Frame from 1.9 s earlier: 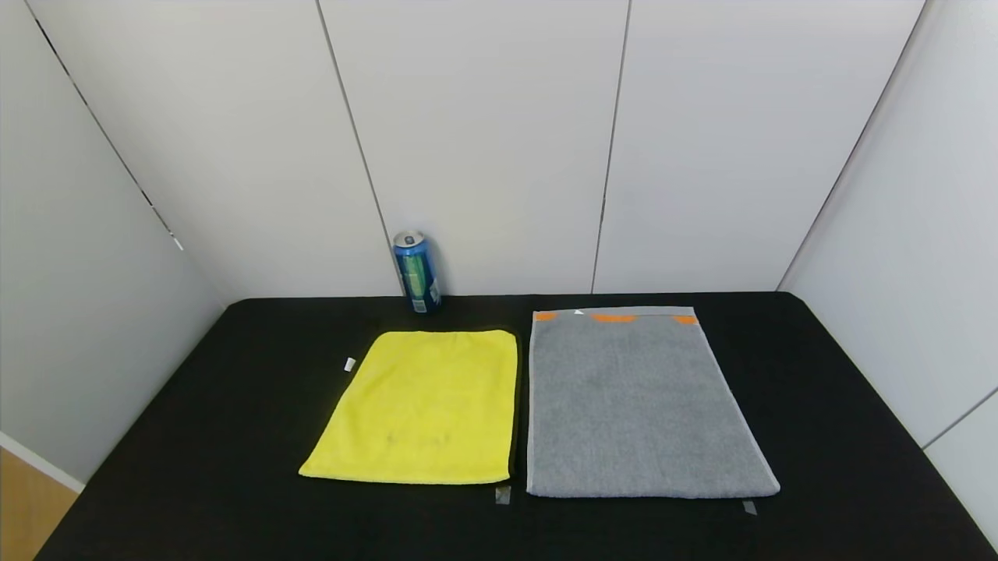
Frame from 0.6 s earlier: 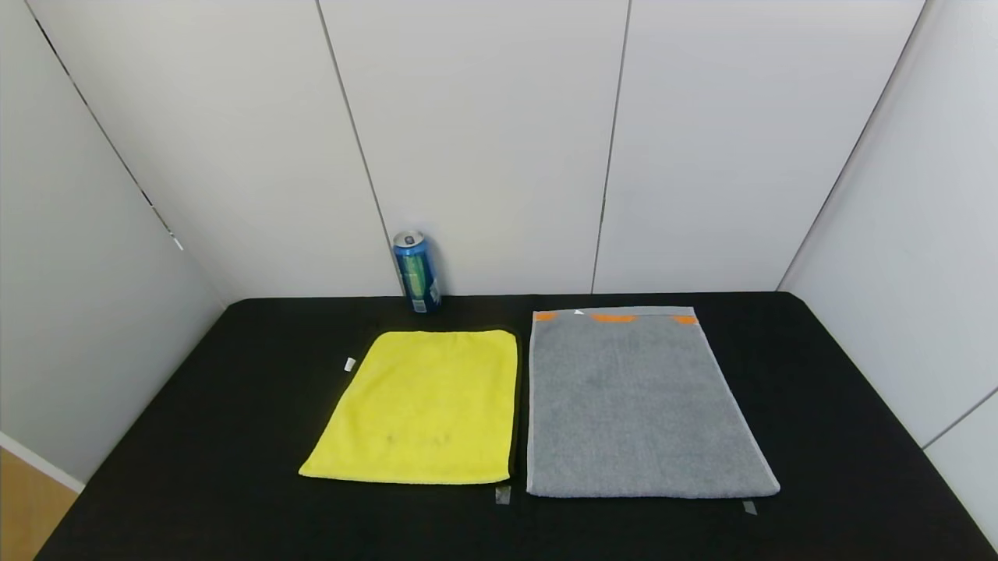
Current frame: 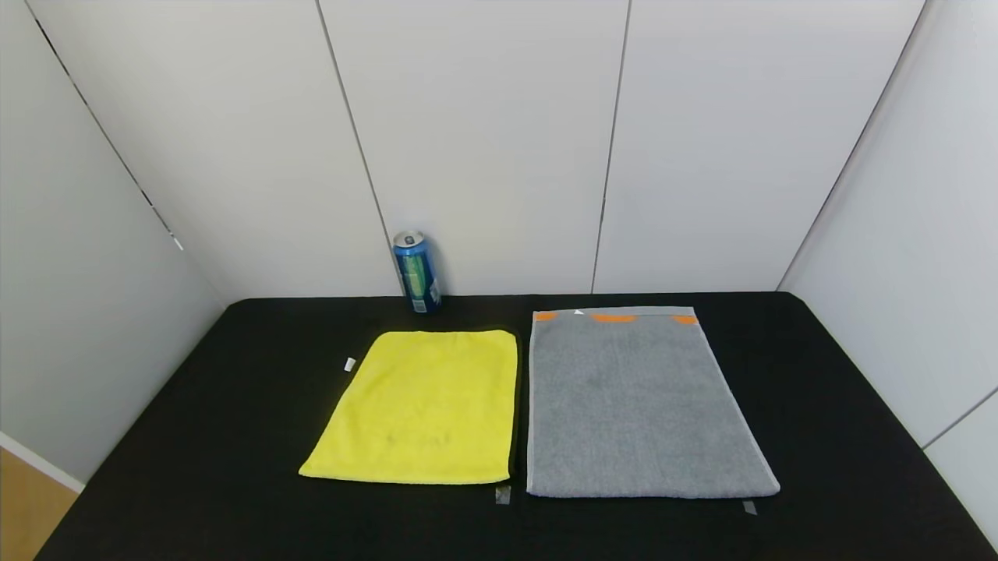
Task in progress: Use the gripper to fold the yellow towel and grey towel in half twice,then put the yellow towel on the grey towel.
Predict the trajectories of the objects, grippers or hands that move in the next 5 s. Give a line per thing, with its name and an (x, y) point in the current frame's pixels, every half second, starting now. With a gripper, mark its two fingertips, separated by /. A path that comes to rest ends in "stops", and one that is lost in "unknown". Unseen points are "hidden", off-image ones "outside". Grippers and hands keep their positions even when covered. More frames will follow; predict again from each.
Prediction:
robot's left gripper: outside outside outside outside (49, 320)/(145, 363) (298, 276)/(381, 303) (439, 318)/(514, 334) (473, 360)/(543, 375) (503, 403)/(570, 418) (508, 428)/(572, 445) (516, 447)/(579, 466)
robot's right gripper: outside outside outside outside (995, 217)/outside (840, 251)/(918, 266) (789, 295)/(862, 310) (760, 339)/(830, 351) (747, 367)/(814, 379) (736, 394)/(802, 405) (731, 404)/(797, 414)

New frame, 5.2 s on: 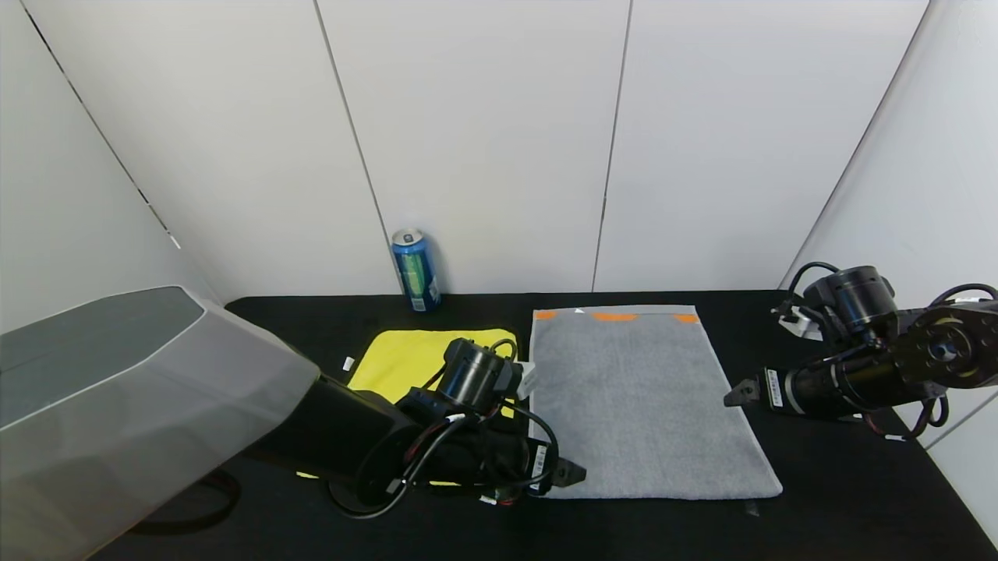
robot's left gripper: (517, 454)/(579, 473) (520, 462)/(581, 483) (520, 468)/(581, 489) (529, 475)/(577, 493) (550, 484)/(554, 485) stops
robot's right gripper: (730, 405)/(796, 415) (729, 405)/(795, 415) (729, 405)/(795, 415) (729, 404)/(794, 415) (727, 405)/(793, 416) (727, 411)/(792, 423) (729, 425)/(797, 443) (733, 462)/(801, 483) (725, 464)/(792, 484) (721, 465)/(787, 484) (717, 469)/(784, 485)

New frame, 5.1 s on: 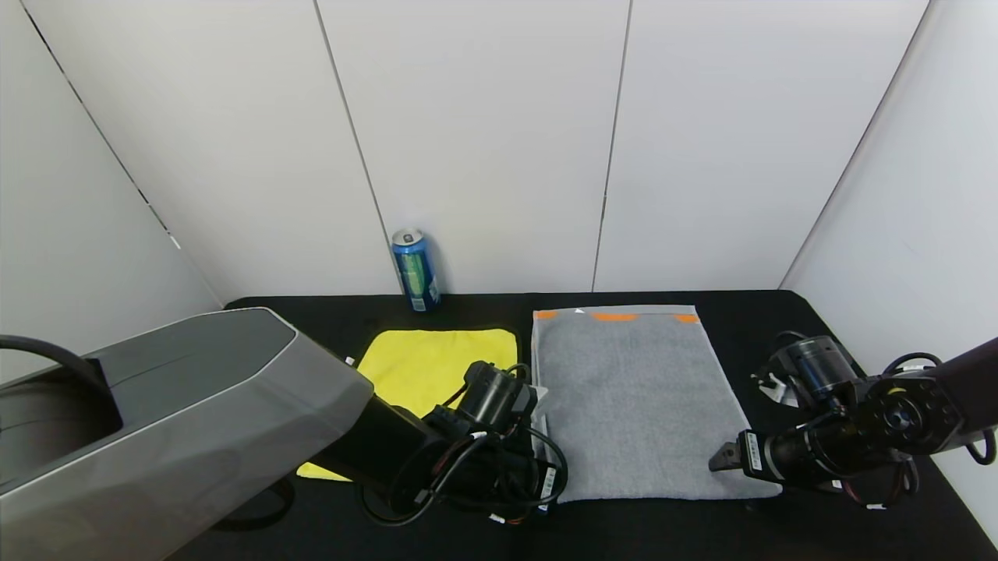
grey towel: (639, 407) (639, 407) (639, 407) (639, 407) (639, 407) (637, 416) (640, 426) (647, 436) (653, 446) (654, 448) (647, 431)
robot's left gripper: (550, 485)/(553, 486) (550, 485)/(553, 486) (550, 486)/(553, 487) (550, 486)/(553, 487) (544, 477)/(547, 478) (531, 486)/(535, 487) (517, 483)/(521, 485) (505, 482)/(509, 484) (501, 489)/(505, 491) (500, 489)/(505, 491) (515, 441)/(519, 443)
robot's right gripper: (716, 469)/(783, 485) (724, 471)/(774, 483) (747, 476)/(752, 477) (752, 470)/(756, 471) (755, 460)/(759, 461) (769, 461)/(773, 463) (789, 464)/(794, 465) (809, 464)/(813, 465) (830, 474)/(835, 476) (830, 471)/(835, 472) (803, 422)/(808, 424)

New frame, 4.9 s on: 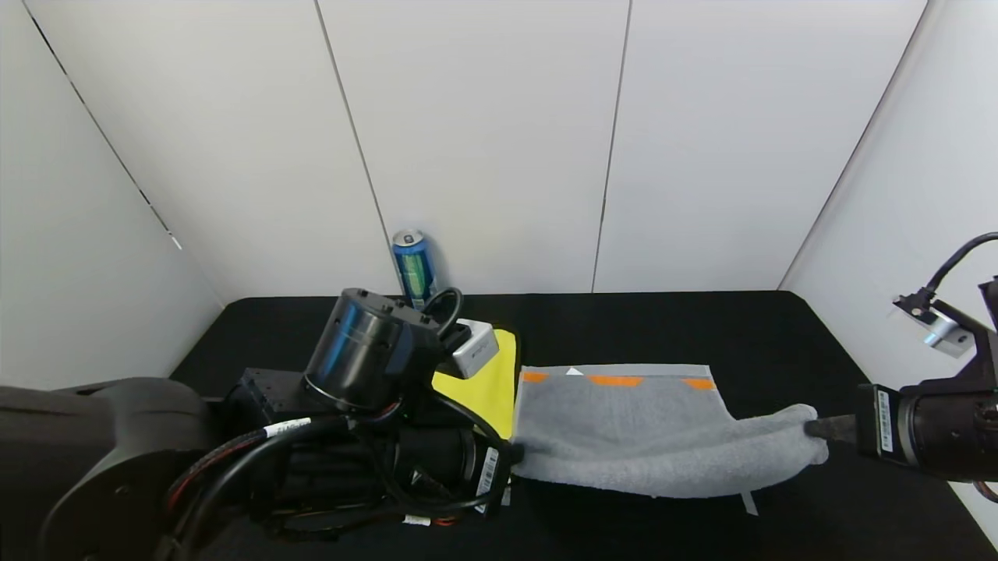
robot's left gripper: (513, 452)/(517, 454) (521, 421)/(525, 422) (526, 408)/(529, 409) (520, 396)/(523, 397) (523, 395)/(526, 396) (522, 396)/(536, 400) (496, 375)/(538, 384) (489, 363)/(545, 376) (489, 355)/(552, 370) stops
robot's right gripper: (812, 432)/(816, 434) (789, 398)/(793, 400) (765, 383)/(769, 385) (741, 383)/(745, 384) (734, 382)/(738, 383) (720, 376)/(741, 383) (709, 364)/(754, 380) (694, 372)/(752, 389) (657, 412)/(715, 427) (641, 432)/(701, 446) (630, 442)/(689, 455)

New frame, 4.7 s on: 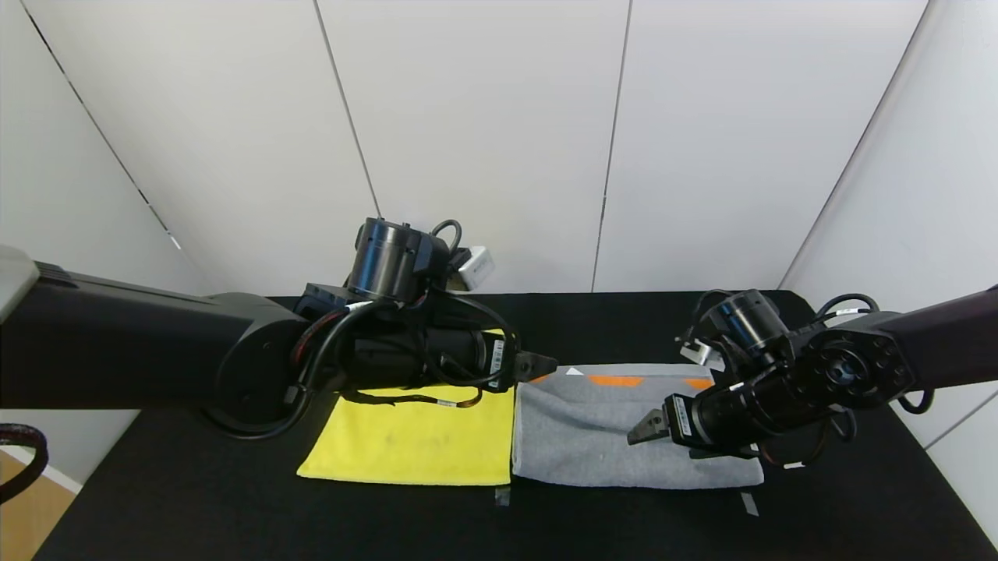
robot's right gripper: (641, 432)/(701, 446) (625, 436)/(683, 449) (619, 411)/(675, 425) (617, 370)/(672, 386) (620, 340)/(671, 358) (641, 342)/(700, 363) (676, 405)/(744, 422) (671, 428)/(734, 441) (671, 420)/(730, 436) (661, 390)/(715, 406) (667, 382)/(720, 399)

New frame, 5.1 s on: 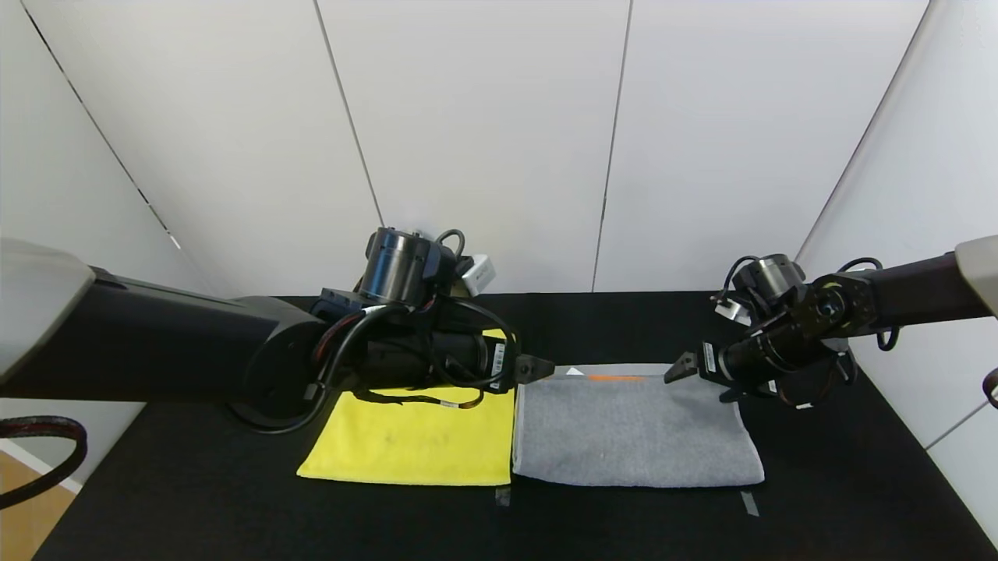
grey towel: (632, 427) (632, 427) (632, 427) (632, 427) (632, 427) (631, 427) (629, 427) (632, 425) (666, 420) (664, 419) (657, 418)
robot's right gripper: (669, 382)/(722, 399) (685, 372)/(741, 391) (710, 412)/(770, 432) (701, 434)/(762, 453) (695, 434)/(756, 450) (696, 437)/(746, 450) (716, 442)/(720, 443) (718, 438)/(723, 439) (758, 411)/(762, 413) (797, 398)/(802, 400) (740, 386)/(745, 387)

